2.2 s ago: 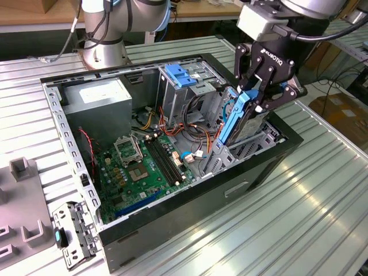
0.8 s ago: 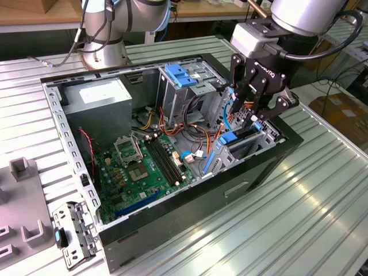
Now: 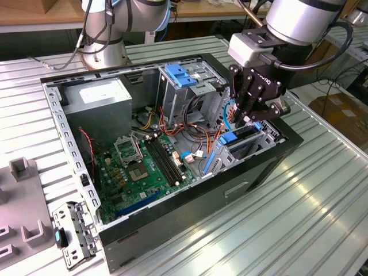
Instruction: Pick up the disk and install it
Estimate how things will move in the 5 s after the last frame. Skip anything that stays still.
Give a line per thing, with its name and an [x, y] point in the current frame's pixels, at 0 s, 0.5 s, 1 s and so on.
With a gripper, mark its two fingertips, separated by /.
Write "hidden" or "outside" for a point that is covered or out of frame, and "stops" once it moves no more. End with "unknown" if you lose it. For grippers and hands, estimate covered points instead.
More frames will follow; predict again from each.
gripper: [236, 119]/[241, 125] [237, 125]/[237, 125] [237, 125]/[237, 125] [237, 125]/[237, 125] [237, 125]/[237, 125] [239, 124]/[239, 125] [244, 122]/[244, 122] [247, 120]/[247, 120] [248, 120]/[248, 120] [248, 119]/[248, 119] [250, 116]/[250, 117]

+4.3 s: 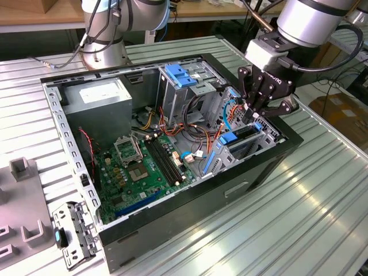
gripper: [248, 120]/[248, 120] [249, 117]/[250, 118] [251, 116]/[251, 116] [252, 114]/[252, 114] [253, 111]/[254, 111] [254, 110]/[255, 110] [256, 109]/[256, 110] [260, 107]/[261, 107] [262, 106]/[262, 106] [262, 105]/[262, 105] [263, 103]/[263, 103]

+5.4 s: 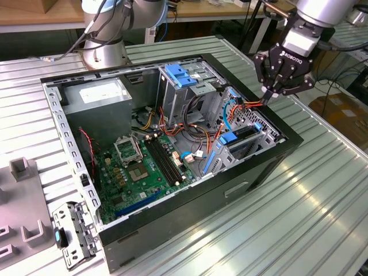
gripper: [264, 101]/[264, 101] [264, 98]/[266, 99] [262, 95]/[269, 98] [261, 94]/[270, 98] [260, 96]/[270, 99] [260, 98]/[269, 100] [259, 100]/[268, 102] [261, 100]/[267, 101] [263, 98]/[266, 99] stops

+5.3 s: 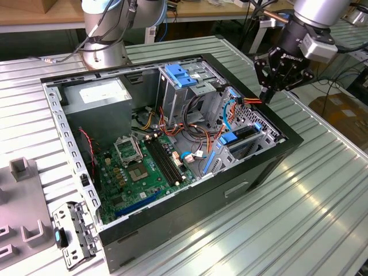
gripper: [263, 98]/[266, 99] [261, 99]/[264, 100] [258, 100]/[261, 101] [257, 101]/[260, 101] [254, 102]/[257, 102] stops

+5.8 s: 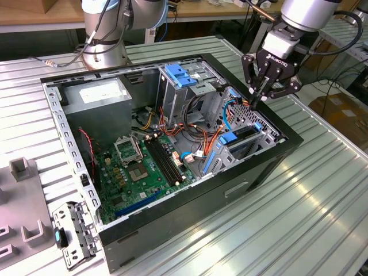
gripper: [252, 102]/[255, 104] [252, 102]/[255, 104] [252, 103]/[254, 104] [251, 103]/[254, 104] [250, 103]/[253, 105] [250, 103]/[252, 105] [248, 104]/[251, 106] [245, 106]/[248, 108] [246, 108]/[248, 110] stops

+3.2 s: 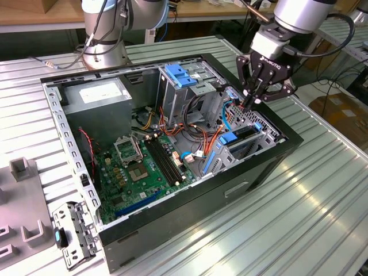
gripper: [247, 105]/[249, 107] [245, 106]/[248, 108] [246, 109]/[248, 111] [245, 110]/[248, 112] [246, 111]/[248, 113] [246, 111]/[248, 113] [246, 112]/[248, 113] [246, 112]/[248, 114] [248, 114]/[250, 116] stops

